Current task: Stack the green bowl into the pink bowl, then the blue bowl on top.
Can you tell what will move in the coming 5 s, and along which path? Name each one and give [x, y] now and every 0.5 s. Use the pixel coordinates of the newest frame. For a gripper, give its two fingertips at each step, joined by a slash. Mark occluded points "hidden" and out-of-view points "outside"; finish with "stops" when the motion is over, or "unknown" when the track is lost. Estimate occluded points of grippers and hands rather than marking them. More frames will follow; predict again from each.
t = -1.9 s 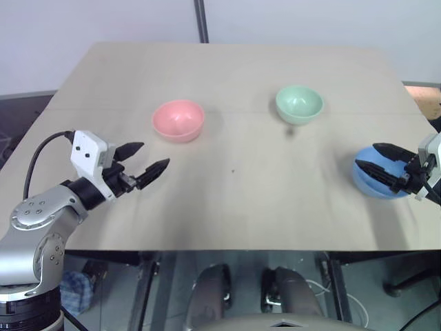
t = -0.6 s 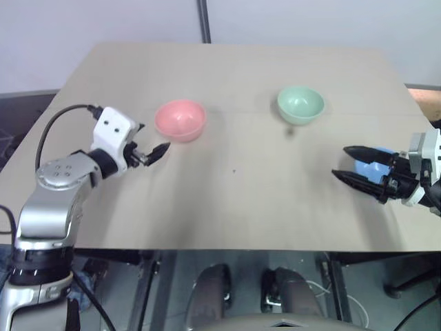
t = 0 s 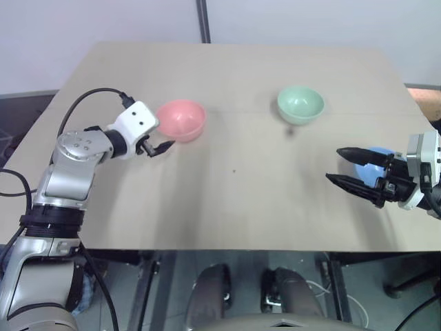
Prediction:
pink bowl: [179, 121] [179, 121] [204, 124] [232, 151] [236, 158] [236, 159] [235, 159] [231, 160] stops
green bowl: [300, 105] [300, 105] [300, 105] [300, 105] [300, 105] [300, 105] [298, 105] [295, 104] [292, 103] stops
left gripper: [156, 123]/[175, 141] [171, 130]/[185, 145] [197, 136]/[202, 143] [220, 160]/[220, 166] [235, 161]/[225, 183] [200, 146]/[200, 172] [171, 142]/[179, 166] [170, 144]/[179, 169] [170, 143]/[180, 168] [170, 139]/[181, 164] [171, 136]/[183, 162]
right gripper: [336, 150]/[325, 174] [338, 147]/[326, 172] [337, 146]/[324, 171] [337, 149]/[323, 173] [337, 149]/[324, 173] [338, 150]/[324, 174] [329, 140]/[317, 162] [307, 115]/[295, 135] [289, 108]/[277, 124] [285, 113]/[278, 124] [281, 115]/[275, 122]

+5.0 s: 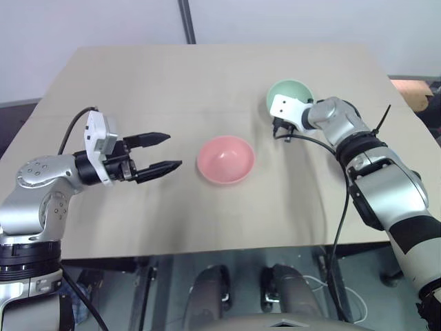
green bowl: [289, 101] [271, 90] [227, 138] [227, 157] stops
blue bowl: [375, 166] [375, 166] [375, 166] [375, 166] [377, 167] [378, 167] [378, 167] [374, 165] [346, 135] [252, 116] [229, 138]
left gripper: [171, 136]/[183, 162] [172, 138]/[183, 163] [178, 138]/[188, 164] [178, 139]/[187, 164] [181, 141]/[190, 167] [187, 140]/[194, 166] [190, 140]/[196, 167] [191, 140]/[196, 167] [191, 140]/[196, 167] [191, 137]/[196, 165] [188, 140]/[193, 167]
right gripper: [281, 115]/[275, 122] [271, 111]/[265, 119] [232, 165]/[233, 172] [218, 139]/[226, 179] [295, 129]/[289, 163] [352, 136]/[332, 159] [358, 150]/[338, 174] [354, 165]/[345, 174] [330, 149]/[325, 154] [248, 143]/[246, 150] [213, 142]/[214, 160]

